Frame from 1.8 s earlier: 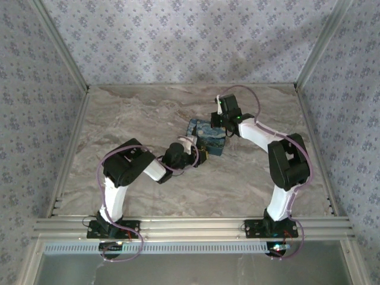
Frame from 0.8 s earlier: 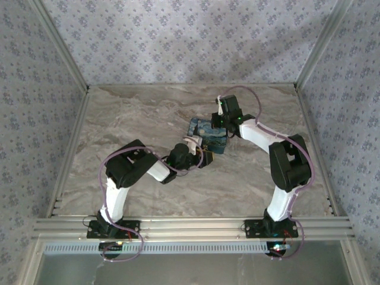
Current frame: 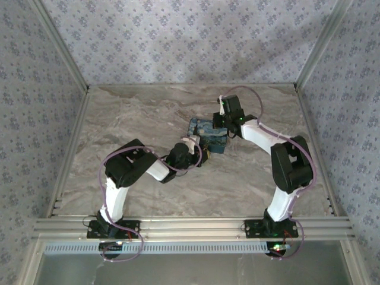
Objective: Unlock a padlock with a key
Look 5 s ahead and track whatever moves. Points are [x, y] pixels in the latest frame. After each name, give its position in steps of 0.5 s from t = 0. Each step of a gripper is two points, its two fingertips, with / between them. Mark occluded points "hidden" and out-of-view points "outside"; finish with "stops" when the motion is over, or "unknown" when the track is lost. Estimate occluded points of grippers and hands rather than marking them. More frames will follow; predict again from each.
robot's right gripper: [217, 116]/[217, 116] [228, 118]/[229, 118] [230, 133]/[231, 133] [222, 121]/[222, 121] [227, 120]/[228, 120] [237, 130]/[237, 130] [232, 149]/[232, 149] [224, 152]/[224, 153] [214, 154]/[214, 154] [210, 151]/[210, 151] [210, 151]/[210, 151]

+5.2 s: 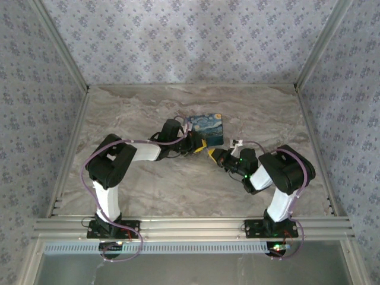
robot's left gripper: [205, 145]/[206, 145] [205, 145]/[206, 144] [206, 144]/[206, 143] [206, 144]/[206, 143] [206, 143]/[207, 143] [206, 143]/[206, 142] [206, 140]/[207, 139] [206, 137]/[207, 137] [206, 136]/[206, 135] stops
robot's right gripper: [209, 151]/[210, 151] [210, 153]/[211, 153] [209, 150]/[209, 150] [209, 151]/[210, 152] [210, 150]/[210, 150] [210, 148]/[210, 149] [209, 146]/[209, 146] [209, 143]/[209, 143] [209, 142]/[209, 142] [209, 140]/[209, 140] [210, 137]/[210, 137]

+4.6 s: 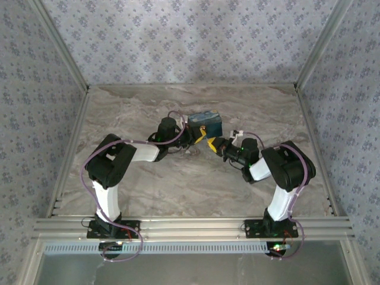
blue Starry Night tin lockbox: [204, 125] [204, 125] [203, 124] [203, 126] [204, 129] [205, 133] [205, 136] stops
robot's left gripper: [206, 134]/[206, 134] [205, 133]/[206, 133] [205, 134]/[205, 133] [205, 134]/[205, 133] [204, 137]/[204, 136] [206, 145]/[207, 145] [207, 149]/[207, 149] stops
robot's right gripper: [209, 139]/[209, 140] [210, 137]/[210, 137] [207, 136]/[207, 136] [206, 136]/[206, 136] [206, 139]/[206, 139] [212, 147]/[214, 150] [211, 159]/[215, 161] [212, 159]/[219, 158] [207, 157]/[215, 155] [205, 154]/[211, 151] [206, 153]/[208, 152]

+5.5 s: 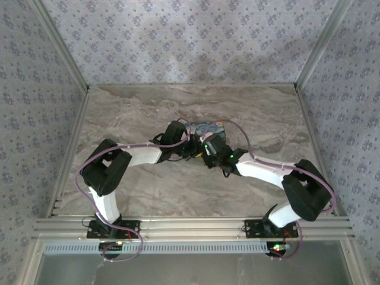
blue Starry Night tin lockbox: [206, 137] [206, 137] [204, 136] [203, 137] [201, 138] [201, 139] [201, 139] [200, 138] [198, 136] [198, 135] [201, 138]
robot's left gripper: [207, 150]/[208, 150] [207, 150]/[208, 150] [207, 150]/[207, 149] [207, 150]/[207, 149] [203, 156]/[204, 155] [198, 158]/[202, 156] [187, 154]/[191, 151] [182, 151]/[187, 149] [182, 151]/[187, 149] [182, 152]/[187, 149] [179, 147]/[184, 144]
robot's right gripper: [204, 155]/[210, 152] [204, 155]/[211, 151] [207, 154]/[208, 153] [207, 155]/[214, 152] [212, 157]/[219, 155] [210, 160]/[216, 158] [205, 164]/[211, 161] [197, 157]/[203, 154] [197, 156]/[202, 153] [201, 156]/[202, 155] [206, 159]/[207, 158]

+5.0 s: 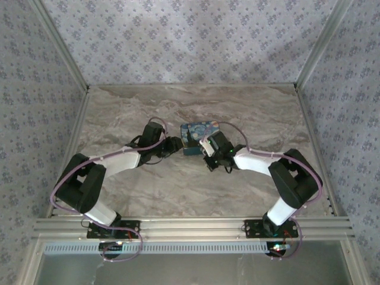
robot's left gripper: [179, 147]/[183, 144] [178, 145]/[182, 142] [178, 144]/[182, 141] [178, 144]/[182, 141] [178, 144]/[182, 141] [177, 140]/[182, 137] stops
robot's right gripper: [206, 159]/[207, 158] [208, 161]/[212, 158] [212, 158]/[218, 155] [208, 165]/[214, 162] [207, 161]/[207, 161] [204, 163]/[204, 163] [201, 161]/[201, 160] [198, 159]/[199, 159] [196, 160]/[196, 159] [194, 159]/[194, 158] [191, 155]/[192, 154]

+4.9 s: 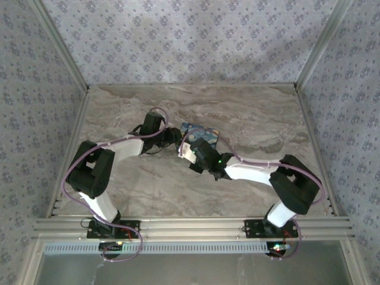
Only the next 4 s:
small keys with blue tag: hidden hidden [230, 145] [247, 147] hidden hidden hidden [251, 154] [251, 154]
robot's left gripper: [177, 138]/[182, 135] [171, 133]/[176, 130] [160, 142]/[166, 139] [154, 152]/[163, 148] [150, 155]/[166, 147] [150, 155]/[165, 147] [147, 155]/[163, 147] [125, 142]/[146, 136] [100, 145]/[122, 139]
robot's right gripper: [190, 155]/[191, 155] [200, 155]/[200, 155] [224, 148]/[225, 148] [246, 152]/[246, 152] [246, 153]/[246, 153] [244, 152]/[249, 155] [243, 143]/[262, 152] [254, 130]/[275, 139] [268, 132]/[289, 140]

